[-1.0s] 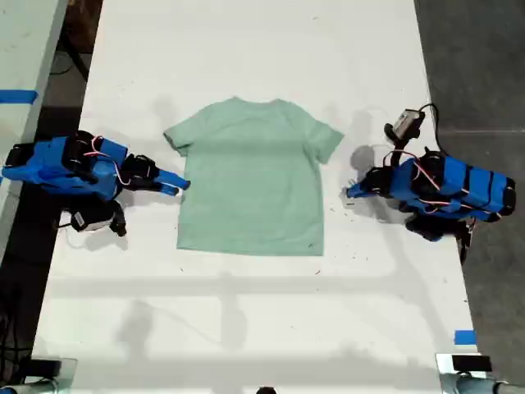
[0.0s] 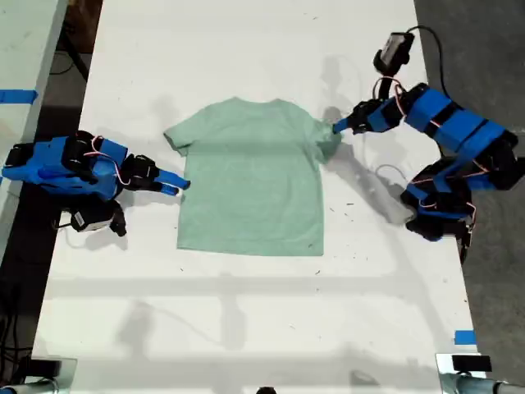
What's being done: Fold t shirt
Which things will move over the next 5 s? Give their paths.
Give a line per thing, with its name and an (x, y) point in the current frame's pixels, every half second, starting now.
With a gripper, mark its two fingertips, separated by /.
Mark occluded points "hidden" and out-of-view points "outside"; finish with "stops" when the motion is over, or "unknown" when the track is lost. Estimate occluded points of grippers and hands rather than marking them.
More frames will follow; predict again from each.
robot's right gripper: (350, 127)/(363, 130) (348, 126)/(362, 130) (348, 132)/(350, 132) (348, 135)/(361, 138) (344, 130)/(357, 133) (338, 133)/(340, 133) (281, 143)/(282, 143) (270, 164)/(279, 161) (324, 174)/(325, 174) (347, 198)/(347, 198) (346, 197)/(347, 197)

